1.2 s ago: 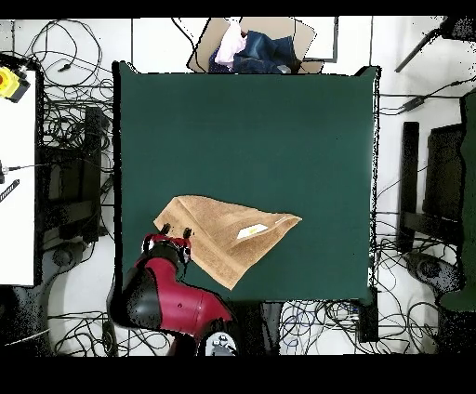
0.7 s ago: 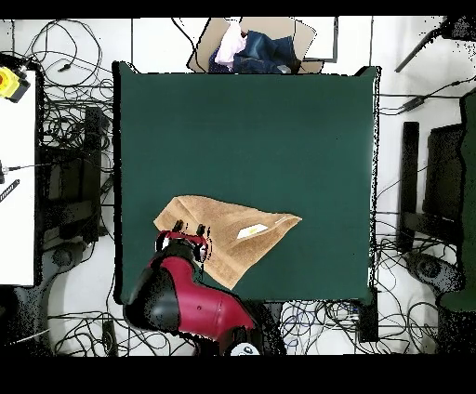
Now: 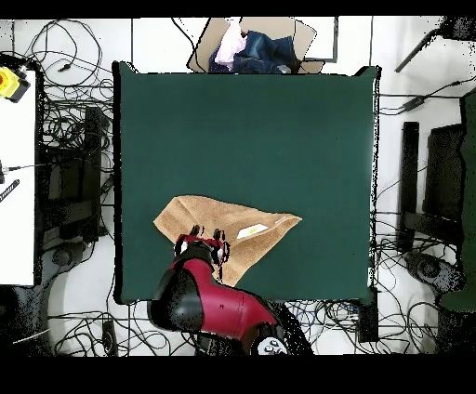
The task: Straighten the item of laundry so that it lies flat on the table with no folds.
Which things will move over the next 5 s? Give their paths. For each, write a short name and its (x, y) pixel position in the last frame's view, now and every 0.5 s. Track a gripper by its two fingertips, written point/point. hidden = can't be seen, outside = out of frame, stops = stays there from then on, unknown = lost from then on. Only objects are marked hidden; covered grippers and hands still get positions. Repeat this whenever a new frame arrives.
gripper: (200, 229)/(215, 231) (206, 239)/(220, 240) (215, 251)/(228, 252) (218, 257)/(231, 257) (216, 260)/(229, 260) (217, 256)/(230, 256) (217, 250)/(230, 250) (218, 246)/(231, 247) (218, 243)/(231, 244) (218, 242)/(231, 242) (223, 239)/(237, 240)

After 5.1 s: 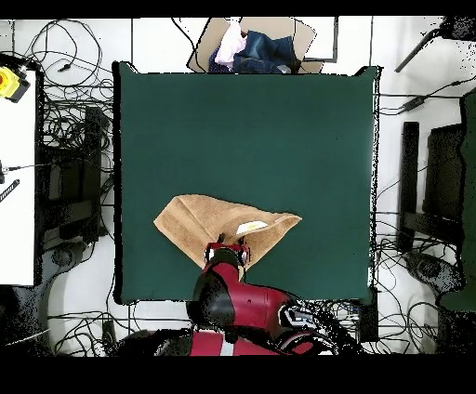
tan towel: (223, 232) (224, 231) (225, 229) (224, 228) (225, 227) (228, 227) (235, 221) (242, 212) (245, 208) (243, 205) (239, 203)
gripper: (225, 236)/(238, 237) (232, 221)/(246, 221) (234, 206)/(247, 207) (227, 207)/(240, 207) (235, 203)/(248, 204) (241, 197)/(255, 199) (251, 187)/(264, 189) (256, 178)/(270, 180) (255, 189)/(268, 190) (241, 196)/(253, 196) (231, 189)/(243, 189)

